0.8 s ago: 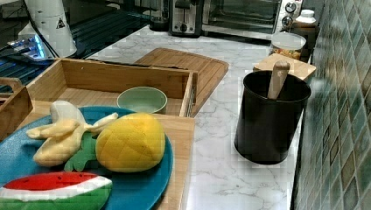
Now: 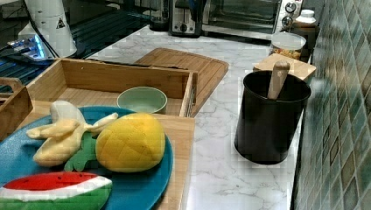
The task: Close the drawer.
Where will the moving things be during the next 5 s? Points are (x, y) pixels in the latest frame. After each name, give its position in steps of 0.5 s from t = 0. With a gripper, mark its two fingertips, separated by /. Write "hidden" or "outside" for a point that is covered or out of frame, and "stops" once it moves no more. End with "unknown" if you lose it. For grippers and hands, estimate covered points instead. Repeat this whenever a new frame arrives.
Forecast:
wooden drawer with black handle: (111, 95) (111, 95) (111, 95) (111, 95) (111, 95) (111, 95) (111, 95) (111, 95) (108, 99) (104, 105) (96, 118)
green bowl: (142, 104) (142, 104) (142, 104) (142, 104) (142, 104) (142, 104) (142, 104) (142, 104) (140, 108) (139, 113) (137, 116)
black robot gripper: (193, 17)/(195, 16) (186, 24)/(187, 23) (178, 32)/(180, 30) (170, 40)/(172, 38) (159, 51)/(160, 50) (148, 61)/(150, 59) (142, 65)/(143, 63) (135, 69)/(137, 67) (133, 73)/(135, 71) (133, 77)/(134, 75) (129, 87)/(130, 84)

